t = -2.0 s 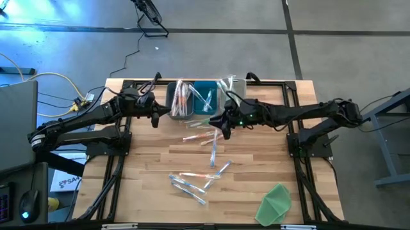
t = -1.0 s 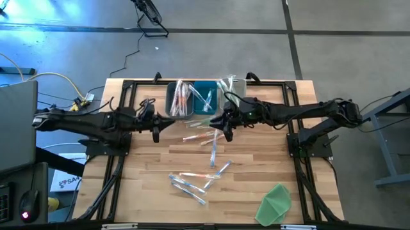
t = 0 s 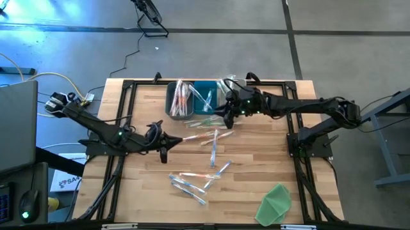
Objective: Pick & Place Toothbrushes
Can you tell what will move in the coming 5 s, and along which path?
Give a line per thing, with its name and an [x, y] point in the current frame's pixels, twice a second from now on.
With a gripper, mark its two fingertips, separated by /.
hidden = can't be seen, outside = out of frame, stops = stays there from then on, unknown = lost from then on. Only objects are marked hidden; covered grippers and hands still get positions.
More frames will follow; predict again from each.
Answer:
robot's left gripper: [182, 140]/[182, 140] [183, 142]/[183, 142] [186, 153]/[186, 153] [185, 167]/[185, 167] [183, 172]/[183, 172] [188, 177]/[188, 177] [187, 180]/[187, 181] [187, 181]/[185, 187] [187, 183]/[186, 187] [187, 184]/[187, 185] [184, 177]/[184, 177]
robot's right gripper: [214, 112]/[216, 109] [222, 107]/[223, 104] [225, 104]/[227, 101] stops

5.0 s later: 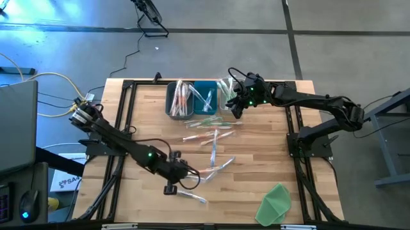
wrapped blue toothbrush: [188, 178] [191, 157] [193, 136] [197, 114] [201, 93] [204, 81] [206, 83] [207, 83] [205, 85] [204, 90] [206, 93]
robot's left gripper: [184, 177]/[184, 177] [189, 164]/[189, 164] [192, 138]/[193, 138] [196, 104]/[196, 104] [194, 82]/[194, 83] [204, 83]/[204, 83] [206, 84]/[206, 84] [207, 85]/[208, 85] [207, 87]/[207, 87] [204, 91]/[204, 91] [202, 93]/[205, 93]
robot's right gripper: [226, 105]/[228, 103] [226, 105]/[228, 103] [226, 105]/[228, 103] [226, 103]/[228, 100] [224, 93]/[225, 91] [223, 92]/[225, 89] [229, 79]/[231, 76] [231, 75]/[234, 72] stops

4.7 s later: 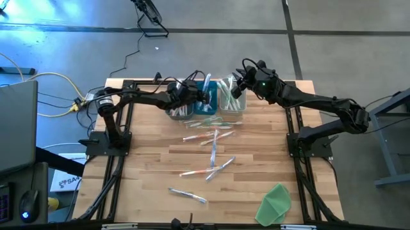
robot's left gripper: [204, 92]/[204, 92] [202, 92]/[206, 93] [202, 89]/[206, 90] [200, 86]/[201, 86] [191, 92]/[191, 92] [181, 108]/[181, 108] [178, 123]/[178, 123] [182, 141]/[182, 141] [190, 153]/[190, 153] [193, 155]/[193, 155] [195, 155]/[195, 158]
robot's right gripper: [233, 73]/[236, 70] [233, 73]/[236, 70] [233, 73]/[236, 70] [233, 73]/[236, 70] [234, 73]/[237, 70] [234, 73]/[237, 71] [224, 92]/[227, 89] [226, 119]/[227, 116] [225, 130]/[227, 126] [225, 134]/[227, 130] [225, 134]/[227, 130]

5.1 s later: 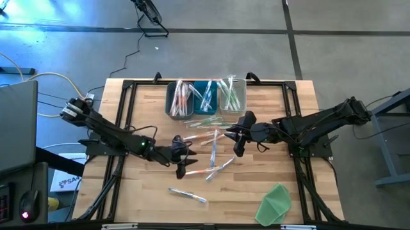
wrapped orange toothbrush: [200, 171] [200, 171] [200, 171] [200, 171] [200, 171] [200, 171] [200, 169] [200, 167] [202, 155] [200, 128] [196, 105]
robot's left gripper: [197, 154]/[198, 160] [200, 158]/[202, 165] [200, 160]/[202, 167] [198, 166]/[199, 173] [196, 167]/[198, 174] [198, 167]/[199, 174] [198, 169]/[199, 171] [199, 173]/[199, 173] [203, 156]/[203, 156] [201, 127]/[201, 127] [197, 107]/[197, 108]
robot's right gripper: [226, 134]/[227, 130] [226, 134]/[228, 130] [227, 134]/[229, 131] [227, 134]/[229, 131] [227, 134]/[229, 131] [227, 134]/[229, 131] [227, 134]/[229, 131] [228, 135]/[230, 131] [230, 135]/[232, 132] [230, 133]/[232, 130] [230, 116]/[232, 112]

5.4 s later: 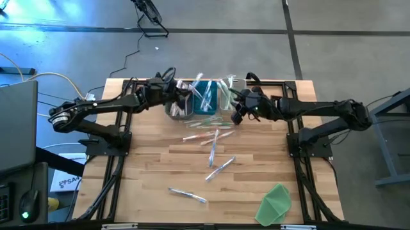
wrapped orange toothbrush: [190, 89] [182, 91] [181, 95] stops
robot's left gripper: [191, 91]/[191, 91] [182, 91]/[182, 91] [182, 94]/[183, 94] [181, 95]/[184, 96] [185, 92]/[190, 93] [187, 88]/[191, 90] [188, 87]/[192, 89] [194, 88]/[198, 90] [195, 89]/[199, 91] [194, 88]/[198, 90] [193, 84]/[197, 87]
robot's right gripper: [232, 103]/[234, 100] [233, 96]/[236, 93] [233, 95]/[236, 92] [234, 95]/[236, 92] [233, 95]/[236, 92] [233, 96]/[235, 93] [230, 92]/[233, 89] [228, 86]/[230, 83] stops

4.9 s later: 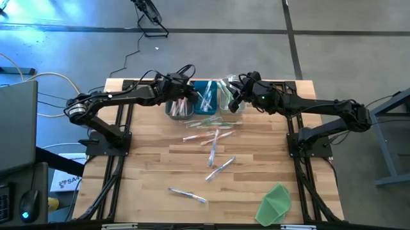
robot's left gripper: [194, 87]/[198, 89] [190, 92]/[193, 96] [180, 92]/[183, 97] [174, 92]/[177, 96] [174, 93]/[177, 97] [174, 93]/[177, 97] [175, 93]/[178, 98] [175, 93]/[178, 98] [176, 95]/[179, 99] [179, 108]/[180, 111] [180, 110]/[180, 114]
robot's right gripper: [227, 86]/[230, 83] [227, 85]/[229, 82] [227, 84]/[229, 81] [227, 84]/[229, 81] [227, 84]/[229, 81] [227, 84]/[229, 81] [224, 87]/[226, 84] [221, 90]/[223, 87] [218, 111]/[218, 108] [222, 129]/[222, 126] [222, 131]/[224, 128]

